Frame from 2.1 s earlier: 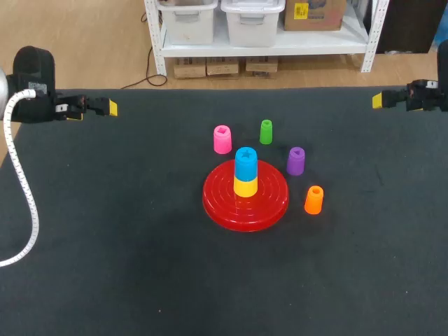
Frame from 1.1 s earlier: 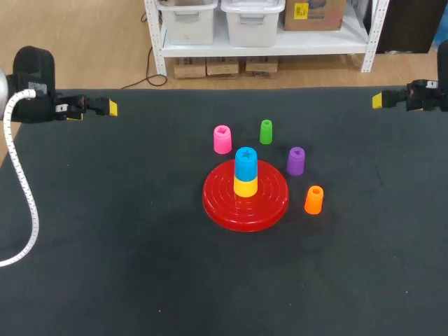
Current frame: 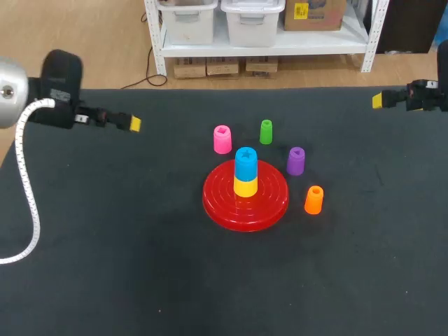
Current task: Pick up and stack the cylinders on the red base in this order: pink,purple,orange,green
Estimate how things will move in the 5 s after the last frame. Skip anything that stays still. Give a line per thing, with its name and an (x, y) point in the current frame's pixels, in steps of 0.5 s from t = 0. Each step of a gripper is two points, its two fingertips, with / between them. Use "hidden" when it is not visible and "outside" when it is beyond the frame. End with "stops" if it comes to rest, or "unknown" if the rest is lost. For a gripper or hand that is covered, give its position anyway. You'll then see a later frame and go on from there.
pink cylinder: (223, 139) (223, 139) (223, 139) (223, 139) (223, 139) (223, 139) (223, 139) (223, 139) (224, 135) (229, 124) (234, 116)
robot's left gripper: (107, 121)/(137, 126) (103, 114)/(120, 136) (101, 111)/(113, 133) stops
robot's right gripper: (376, 104)/(407, 106) (376, 104)/(407, 106) (376, 104)/(407, 106) (349, 89)/(381, 85) (258, 100)/(288, 83) (224, 128)/(251, 106) (212, 140)/(237, 117) (209, 141)/(235, 121) (217, 137)/(228, 128) (221, 111)/(232, 103) (228, 112)/(239, 102)

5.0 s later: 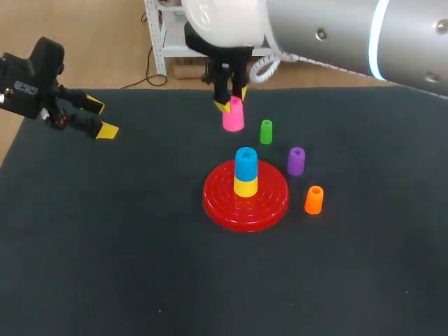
pink cylinder: (233, 114) (249, 138) (246, 143) (247, 145) stops
purple cylinder: (296, 161) (296, 161) (296, 161) (296, 161) (296, 161) (296, 161) (296, 161) (296, 161) (296, 161) (296, 161) (288, 144)
robot's right gripper: (227, 110)/(238, 100) (244, 134)/(254, 123) (239, 139)/(250, 127) (242, 141)/(252, 129) (243, 151)/(252, 139) (234, 141)/(250, 124) (279, 111)/(314, 93) (296, 151)/(330, 135) (287, 159)/(320, 144) (293, 157)/(308, 150) (291, 158)/(303, 152)

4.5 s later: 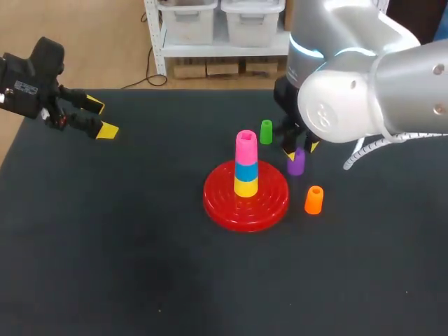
purple cylinder: (296, 161) (288, 144) (281, 126) (273, 109) (261, 117) (250, 126) (249, 127) stops
robot's right gripper: (293, 157)/(308, 150) (291, 158)/(303, 152) (290, 133)/(302, 128) (272, 104)/(283, 95) (262, 112)/(270, 100) (250, 122)/(258, 110) (248, 124)/(256, 113) (248, 127)/(256, 116) stops

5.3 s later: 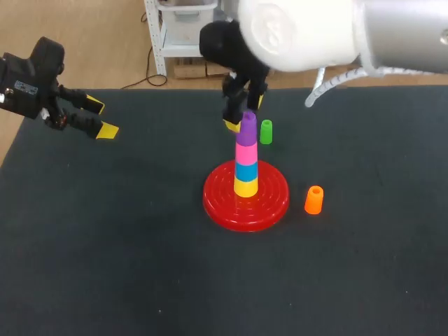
orange cylinder: (314, 200) (314, 200) (314, 200) (314, 200) (314, 200) (314, 200) (314, 200) (314, 198) (302, 134) (257, 93) (252, 98)
robot's right gripper: (236, 128)/(253, 107) (256, 94)/(289, 75) (304, 151)/(334, 126) (309, 194)/(340, 172) (305, 204)/(336, 183) (305, 201)/(334, 182) (311, 200)/(326, 191) (312, 194)/(321, 187) (303, 126)/(311, 118) (258, 88)/(264, 77) (247, 93)/(253, 82)

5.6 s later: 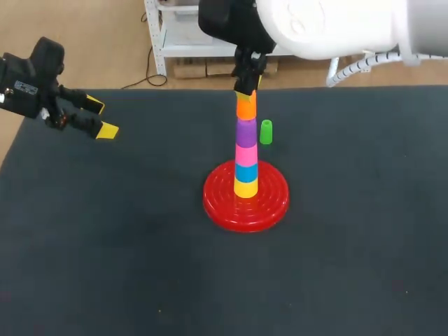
robot's right gripper: (246, 98)/(252, 88) (245, 97)/(250, 87) (246, 97)/(251, 87) (246, 99)/(251, 89) (247, 97)/(252, 87) (248, 99)/(253, 89) (248, 102)/(253, 92) (247, 106)/(253, 96) (237, 78)/(251, 59) (249, 91)/(281, 69) (255, 115)/(288, 101)

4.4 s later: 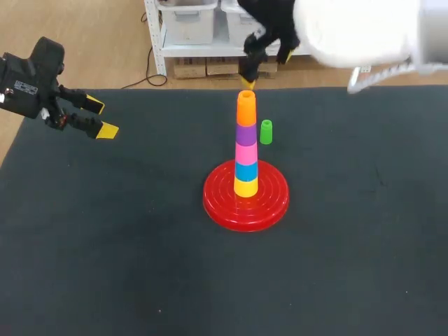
green cylinder: (266, 132) (266, 132) (266, 132) (266, 132) (266, 132) (266, 132) (265, 127) (262, 99) (258, 71) (263, 44) (270, 44)
robot's right gripper: (250, 84)/(281, 60) (255, 110)/(288, 96) (253, 130)/(286, 119) (252, 126)/(285, 116) (253, 128)/(286, 119) (262, 126)/(277, 122) (260, 128)/(273, 124) (264, 121)/(274, 118) (259, 71)/(267, 66) (257, 27)/(266, 20) (272, 37)/(281, 30)

